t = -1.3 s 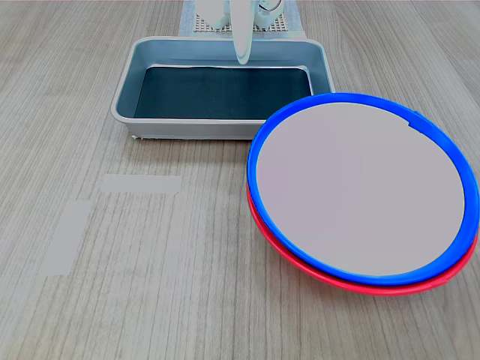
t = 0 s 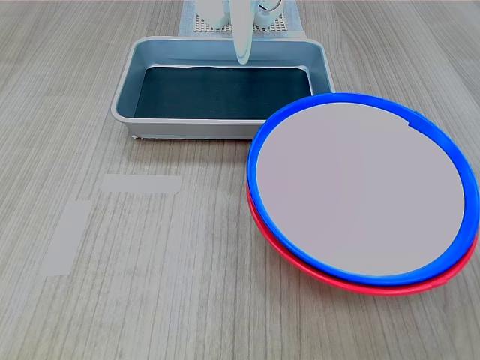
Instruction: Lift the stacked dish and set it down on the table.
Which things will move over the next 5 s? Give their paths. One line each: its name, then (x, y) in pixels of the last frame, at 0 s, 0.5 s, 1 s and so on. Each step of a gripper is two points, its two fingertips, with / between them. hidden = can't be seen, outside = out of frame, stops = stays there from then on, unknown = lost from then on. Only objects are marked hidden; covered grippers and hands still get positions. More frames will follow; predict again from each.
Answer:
blue-rimmed white bowl: (364, 189) (364, 189) (364, 189) (364, 190) (368, 192) (376, 194) (380, 191) (389, 126) (161, 98) (80, 164) (108, 200)
red-rimmed white bowl: (362, 206) (362, 206) (362, 206) (363, 207) (364, 209) (368, 213) (370, 214) (364, 210) stops
white robot gripper: (243, 64)/(242, 57) (270, 34)/(278, 27) (293, 42)/(311, 41) (307, 102)/(332, 112) (316, 134)/(338, 146) (324, 136)/(338, 146) (329, 129)/(338, 136) (330, 58)/(339, 63) (165, 14)/(161, 18) (121, 100)/(113, 106) (142, 143)/(135, 150)

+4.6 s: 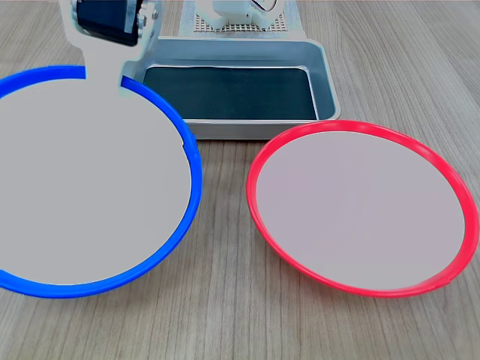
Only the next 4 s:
blue-rimmed white bowl: (74, 182) (117, 205) (117, 200) stops
white robot gripper: (120, 123)/(112, 130) (148, 148)/(141, 155) (157, 155)/(151, 164) (173, 90)/(169, 95) (218, 40)/(216, 36) (239, 45)/(238, 37) (237, 61)/(236, 53) (239, 63)/(238, 56) (240, 65)/(239, 58)

